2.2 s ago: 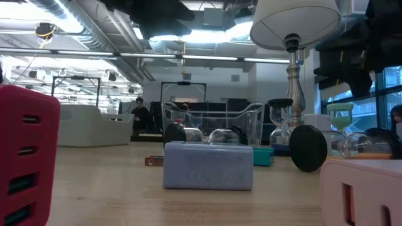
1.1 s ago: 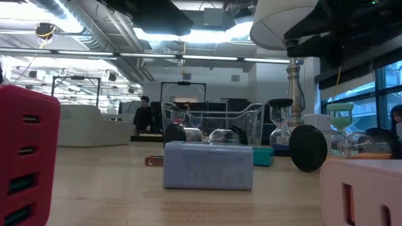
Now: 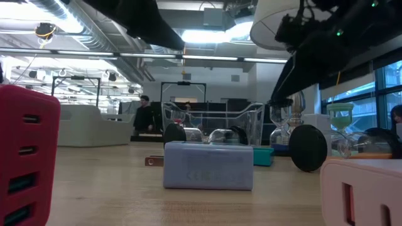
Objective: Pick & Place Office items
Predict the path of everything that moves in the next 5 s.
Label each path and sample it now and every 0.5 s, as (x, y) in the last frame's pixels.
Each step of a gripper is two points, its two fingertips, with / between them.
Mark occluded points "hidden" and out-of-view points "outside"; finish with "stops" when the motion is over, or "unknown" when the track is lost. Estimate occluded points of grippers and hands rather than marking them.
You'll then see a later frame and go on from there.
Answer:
black-capped hourglass with blue sand: (280, 127) (280, 127) (280, 127) (253, 93) (235, 82) (237, 126) stops
robot's left gripper: (183, 48)/(184, 45) (183, 56)/(186, 53) (182, 58)/(184, 56) (182, 58)/(185, 56) (182, 58)/(185, 56) (182, 58)/(184, 56) (181, 61)/(184, 59) (180, 62)/(184, 60) (176, 68)/(179, 66) (174, 71)/(177, 69) (173, 72)/(177, 69)
robot's right gripper: (275, 98)/(272, 97) (272, 112)/(273, 114) (272, 113)/(273, 115) (241, 68)/(245, 74) (228, 70)/(237, 73) (228, 111)/(238, 111) (230, 114)/(241, 112) (227, 111)/(240, 109) (245, 91)/(255, 86) (294, 84)/(297, 75) (317, 72)/(326, 67)

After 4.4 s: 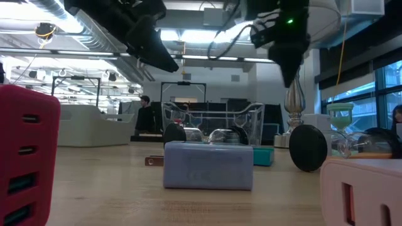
green hourglass: (341, 132) (341, 132) (341, 132) (341, 132) (341, 132) (342, 132) (344, 132) (342, 129) (335, 123) (311, 104) (259, 64)
robot's right gripper: (284, 87)/(289, 79) (311, 71)/(318, 64) (323, 80)/(338, 81) (312, 82)/(327, 84) (310, 92)/(323, 91) (315, 111)/(325, 110) (322, 117)/(333, 117) (326, 118)/(339, 121) (331, 120)/(340, 122) (297, 80)/(306, 85) (250, 46)/(258, 53)

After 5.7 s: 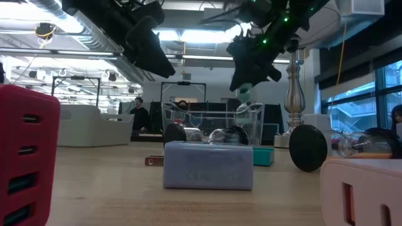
green hourglass: (244, 105) (244, 124) (241, 124) (241, 124) (240, 124) (240, 124) (240, 126) stops
robot's left gripper: (169, 77)/(174, 74) (168, 77)/(173, 74) (167, 78)/(172, 76) (167, 78)/(172, 76) (167, 79)/(172, 76) (167, 78)/(171, 76) (167, 78)/(172, 76) (167, 78)/(172, 76) (174, 76)/(178, 67) (211, 74)/(212, 58) (191, 96)/(186, 90)
robot's right gripper: (232, 89)/(241, 91) (230, 109)/(240, 109) (227, 108)/(236, 109) (227, 108)/(237, 108) (226, 109)/(235, 110) (227, 109)/(236, 109) (225, 108)/(237, 110) (238, 76)/(250, 80) (268, 60)/(273, 65) (273, 45)/(277, 51) (272, 38)/(278, 43)

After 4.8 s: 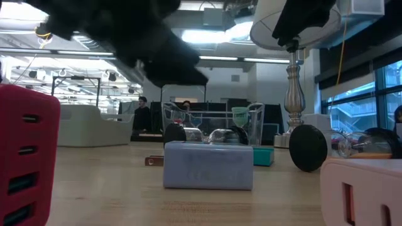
black-capped hourglass with white sand: (205, 141) (205, 141) (205, 141) (203, 134) (204, 94) (192, 50) (194, 75) (195, 98) (194, 110) (196, 105) (204, 92)
robot's left gripper: (204, 82)/(196, 61) (188, 106)/(192, 96) (184, 144)/(189, 140) (176, 154)/(182, 154) (186, 105)/(190, 104) (174, 49)/(181, 57) (179, 77)/(186, 76) (180, 94)/(184, 94) (180, 103)/(182, 103) (180, 99)/(177, 102) (192, 94)/(182, 98)
robot's right gripper: (274, 39)/(279, 45) (272, 38)/(278, 43) (271, 38)/(277, 42) (271, 38)/(277, 42) (271, 38)/(277, 42) (270, 38)/(277, 42) (269, 38)/(276, 40) (266, 44)/(273, 44) stops

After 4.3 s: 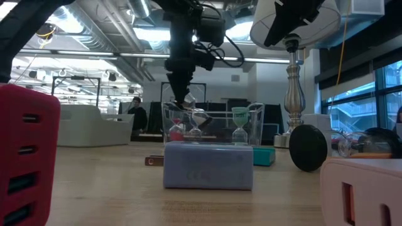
black-capped hourglass with white sand: (193, 110) (201, 97) (209, 84) (206, 54) (199, 18) hidden hidden hidden hidden (214, 51) (219, 81)
robot's left gripper: (181, 102)/(179, 103) (184, 95)/(177, 99) (204, 82)/(195, 89) (196, 50)/(194, 51) (182, 28)/(181, 22) (183, 4)/outside (185, 1)/outside (185, 1)/outside outside outside outside
robot's right gripper: (266, 45)/(272, 43) (266, 46)/(272, 43) (266, 46)/(272, 43) (266, 43)/(270, 37) (223, 8)/(226, 8) outside outside outside outside (222, 51)/(230, 56) (218, 74)/(227, 78)

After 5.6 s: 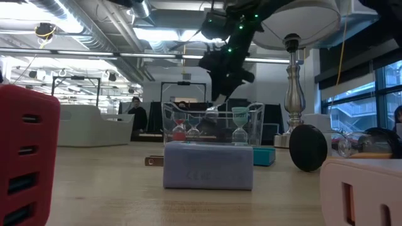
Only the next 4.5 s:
black-capped hourglass with white sand: (215, 106) (222, 122) (221, 122) (220, 121) (220, 121) (219, 123) (221, 127) stops
robot's left gripper: (133, 7)/(142, 2) (127, 13)/(136, 11) (127, 13)/(135, 11) (126, 14)/(135, 12) (125, 15)/(133, 14) (125, 15)/(133, 14) (125, 15)/(133, 14) (124, 16)/(132, 15) (126, 20)/(132, 15) (124, 27)/(126, 17)
robot's right gripper: (214, 98)/(223, 99) (218, 113)/(227, 112) (219, 114)/(228, 113) (218, 113)/(227, 113) (216, 114)/(226, 113) (215, 113)/(224, 113) (215, 113)/(225, 112) (215, 96)/(226, 96) (230, 52)/(236, 57) (291, 53)/(282, 58)

